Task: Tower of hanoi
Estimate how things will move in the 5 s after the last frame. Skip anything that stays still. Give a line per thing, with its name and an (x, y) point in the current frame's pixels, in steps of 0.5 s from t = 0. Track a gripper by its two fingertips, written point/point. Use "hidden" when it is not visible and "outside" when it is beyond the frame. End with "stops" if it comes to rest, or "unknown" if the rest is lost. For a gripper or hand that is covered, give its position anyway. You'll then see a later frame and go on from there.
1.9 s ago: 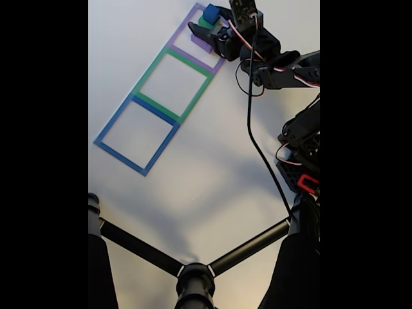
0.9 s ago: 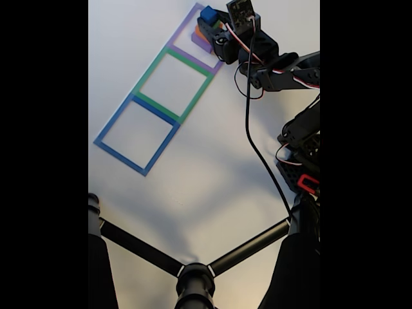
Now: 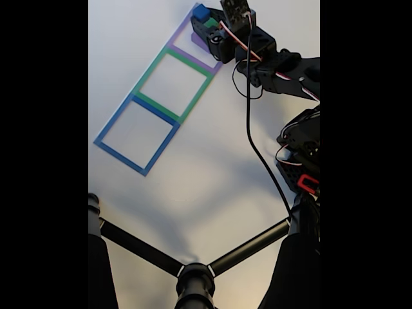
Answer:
small blue cube: (201, 13) (211, 18) (221, 24) (230, 29) (207, 52) (191, 66) (184, 73) (180, 78) (177, 81) stops
black robot gripper: (192, 17)/(205, 8) (202, 26)/(214, 14) (212, 35)/(224, 21) (222, 43)/(233, 28) (200, 63)/(210, 49) (183, 74)/(194, 61) (177, 79)/(187, 67) (173, 84)/(182, 71) (170, 86)/(180, 73) (171, 78)/(180, 67) (172, 71)/(180, 61)

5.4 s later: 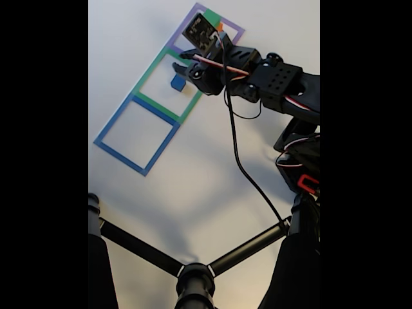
black robot gripper: (173, 64)/(180, 55) (228, 40)/(236, 30) (267, 35)/(276, 22) (242, 38)/(264, 20) (218, 42)/(251, 17) (202, 45)/(243, 17) (199, 48)/(239, 18) (189, 42)/(227, 12) (184, 41)/(220, 12) (187, 34)/(216, 14) (194, 27)/(214, 14)

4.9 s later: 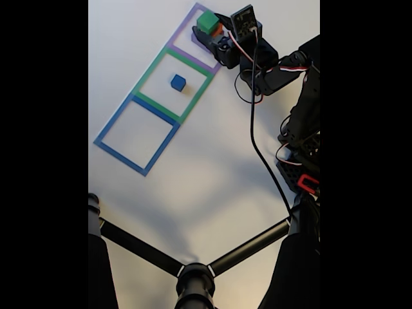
green cube: (208, 22) (209, 21) (205, 20) hidden (201, 7) (209, 41) (192, 76) (164, 109) (153, 120) (146, 125) (140, 130)
black robot gripper: (193, 28)/(214, 14) (198, 25)/(214, 14) (194, 24)/(210, 12) (180, 1)/(195, 0) (192, 19)/(204, 6) (198, 56)/(209, 36) (185, 90)/(194, 69) (156, 119)/(164, 99) (147, 131)/(154, 110) (141, 135)/(147, 115) (134, 140)/(139, 119)

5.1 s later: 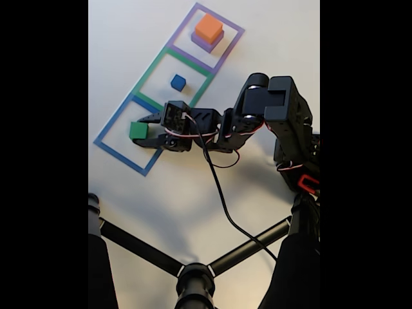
black robot gripper: (133, 141)/(138, 120) (124, 144)/(129, 114) (141, 113)/(146, 93) (192, 75)/(197, 65) (223, 64)/(234, 49) (203, 80)/(225, 53) (183, 92)/(209, 59) (175, 96)/(198, 62) (167, 99)/(189, 64) (167, 98)/(188, 66) (167, 95)/(187, 67)

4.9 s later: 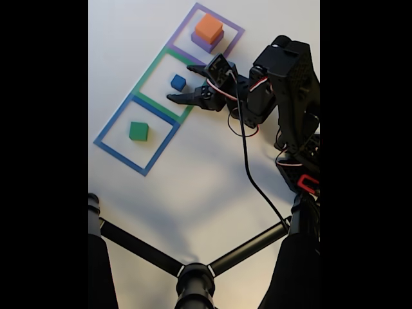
small blue cube: (178, 82) (178, 82) (183, 75) (176, 74) (174, 69) (181, 59) (200, 74) (174, 99) (154, 117) (145, 123) (140, 125)
black robot gripper: (167, 97)/(187, 67) (169, 89)/(184, 69) (177, 82)/(186, 69) (169, 80)/(179, 67) (168, 77)/(178, 63) (176, 71)/(184, 55) (196, 89)/(203, 71) (170, 111)/(176, 93) (149, 127)/(155, 110) (140, 132)/(145, 115) (134, 134)/(140, 117)

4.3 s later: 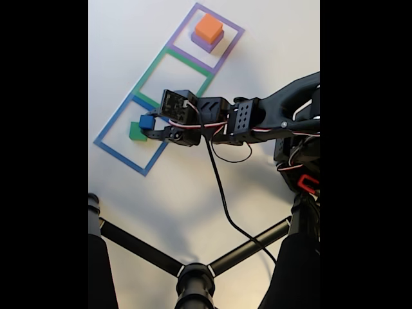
small blue cube: (147, 122) (142, 124) (136, 126) stops
black robot gripper: (142, 131)/(147, 115) (136, 133)/(142, 117) (131, 135)/(136, 118) (130, 145)/(136, 118) (122, 138)/(127, 106) (141, 86)/(147, 65) (222, 18)/(229, 9) (264, 3)/(276, 1) (257, 10)/(283, 0) (228, 27)/(270, 0) (213, 39)/(258, 11)

